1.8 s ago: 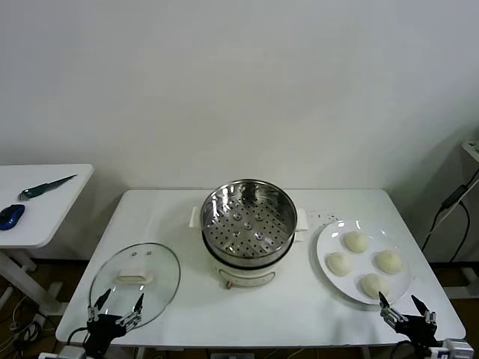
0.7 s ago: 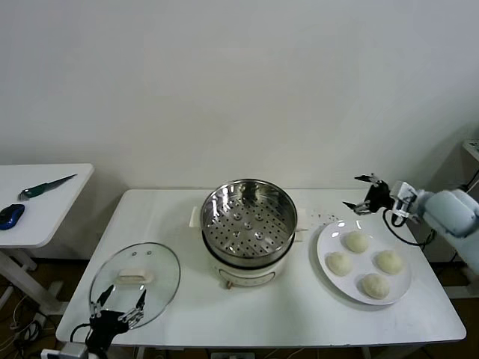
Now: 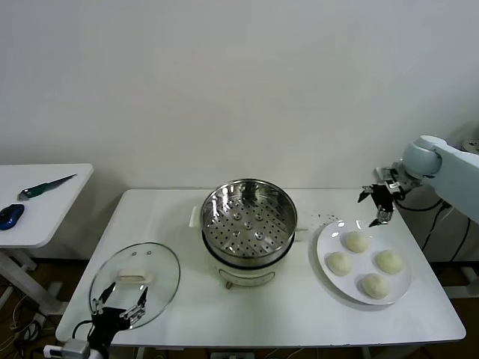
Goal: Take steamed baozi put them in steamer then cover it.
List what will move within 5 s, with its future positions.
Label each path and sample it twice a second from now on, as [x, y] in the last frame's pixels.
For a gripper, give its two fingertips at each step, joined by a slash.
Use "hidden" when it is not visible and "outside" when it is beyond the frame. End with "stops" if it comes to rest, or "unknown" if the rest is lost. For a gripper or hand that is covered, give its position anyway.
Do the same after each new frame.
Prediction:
white baozi: [356, 242] [356, 242] [356, 242] [351, 234] [334, 204] [293, 170] [260, 180] [253, 193] [245, 206] stops
robot's left gripper: [114, 286]/[146, 290] [112, 287]/[144, 291] [111, 287]/[143, 291] [111, 286]/[142, 290] [111, 284]/[143, 288] [112, 279]/[144, 284] [112, 281]/[144, 285] [111, 281]/[143, 285] [110, 279]/[142, 283] [109, 278]/[142, 282] [107, 275]/[140, 279]
robot's right gripper: [359, 209]/[370, 233] [355, 224]/[365, 247] [352, 231]/[360, 252] [349, 230]/[355, 248] [324, 185]/[336, 203] [262, 156]/[286, 167] [246, 188]/[269, 191] [240, 203]/[260, 206] [233, 200]/[258, 205] [288, 167]/[314, 183] [346, 224]/[357, 252]

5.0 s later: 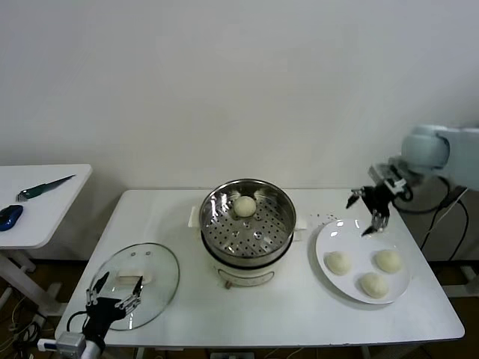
white baozi: [338, 263] [338, 263] [338, 263] [338, 263] [341, 244] [336, 214] [283, 178] [233, 201] [224, 221] stops
robot's right gripper: [346, 224]/[357, 252] [340, 249]/[344, 275] [337, 247]/[340, 272] [337, 250]/[340, 273] [337, 248]/[340, 268] [336, 188]/[340, 209] [261, 161]/[266, 184] [229, 202]/[232, 223] [221, 215]/[224, 235] [235, 198]/[240, 224] [338, 192]/[347, 219]

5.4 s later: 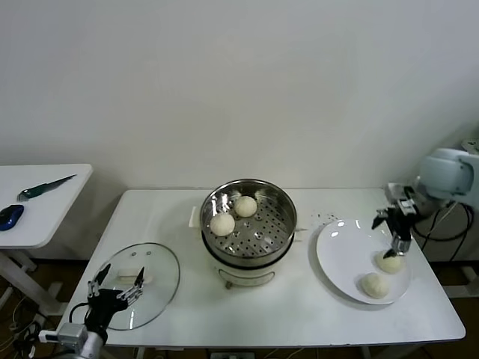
white baozi: [375, 286] [375, 286] [375, 286] [372, 282] [366, 265] [343, 217] [289, 182] [254, 218] [248, 243] stops
robot's right gripper: [373, 239]/[383, 268] [376, 267]/[385, 297] [374, 271]/[381, 300] [370, 272]/[375, 295] [365, 258]/[373, 279] [334, 195]/[350, 214] [264, 177]/[288, 187] [241, 222]/[263, 228] [239, 242]/[261, 247] [234, 236]/[263, 243] [290, 174]/[316, 193]

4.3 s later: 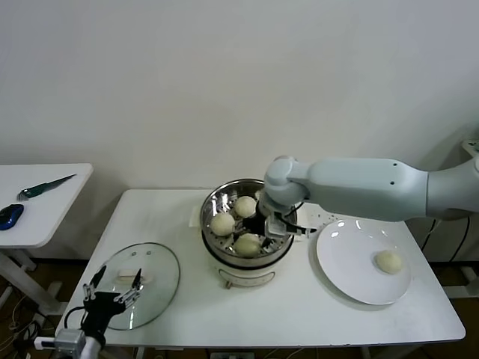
white baozi: [389, 262] [389, 262] [389, 262] [389, 262] [389, 262] [389, 262] [385, 259] [366, 221] [337, 208] [302, 213] [273, 218]
robot's left gripper: [105, 269]/[139, 272] [105, 268]/[140, 271] [105, 263]/[140, 265] [102, 263]/[137, 264] [103, 267]/[137, 267] [102, 267]/[137, 268] [102, 267]/[136, 268] [103, 264]/[137, 265] [103, 260]/[137, 262] stops
robot's right gripper: [234, 243]/[262, 249] [254, 199]/[282, 211] [359, 183]/[379, 209] [392, 239]/[404, 267] [396, 247]/[404, 274] [385, 248]/[392, 273] [381, 250]/[387, 269] [367, 220]/[374, 239] [311, 173]/[318, 193] [274, 192]/[281, 212] [269, 211]/[276, 230]

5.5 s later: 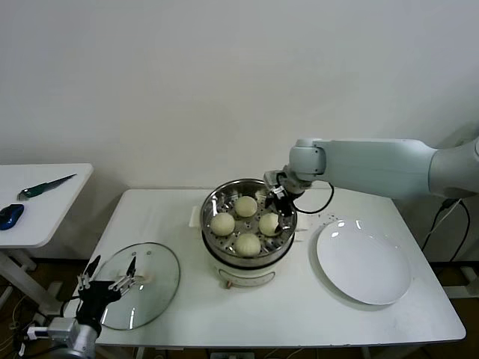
robot's left gripper: [98, 259]/[133, 260] [98, 255]/[133, 257] [93, 250]/[129, 253] [86, 250]/[122, 256] [67, 250]/[102, 262] [78, 261]/[96, 276] [108, 272]/[118, 285] [120, 267]/[128, 281] [123, 259]/[130, 272] [126, 267]/[128, 272] [121, 265]/[122, 267]
robot's right gripper: [266, 209]/[275, 234] [267, 174]/[269, 200] [318, 119]/[299, 141] [366, 144]/[339, 155] [402, 229]/[372, 231] [408, 259]/[376, 257] [411, 272]/[379, 269] [418, 275]/[385, 271] [422, 275]/[388, 271] [422, 273]/[388, 269] [420, 271]/[386, 267]

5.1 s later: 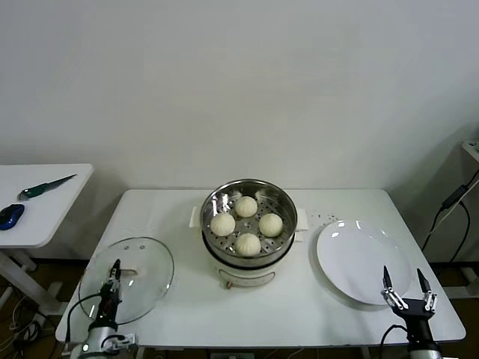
glass lid with white handle: [126, 280] [127, 239] [165, 210] [216, 207] [250, 213] [248, 218] stops
robot's left gripper: [118, 262]/[119, 263] [95, 217]/[97, 218] [147, 186]/[148, 188] [215, 179]/[216, 181] [242, 188]/[242, 190] [240, 195]/[240, 197] [242, 196]/[242, 198] [249, 191]/[252, 206] [222, 190]/[236, 212] [147, 208]/[177, 223] [117, 244]/[151, 247]
robot's right gripper: [419, 271]/[386, 267] [416, 269]/[382, 265] [408, 266]/[375, 262] [408, 264]/[375, 260] [410, 267]/[376, 263] [409, 271]/[376, 267] [410, 270]/[377, 267] [412, 270]/[378, 267] [410, 271]/[376, 267] [408, 268]/[374, 263] [405, 273]/[373, 267]

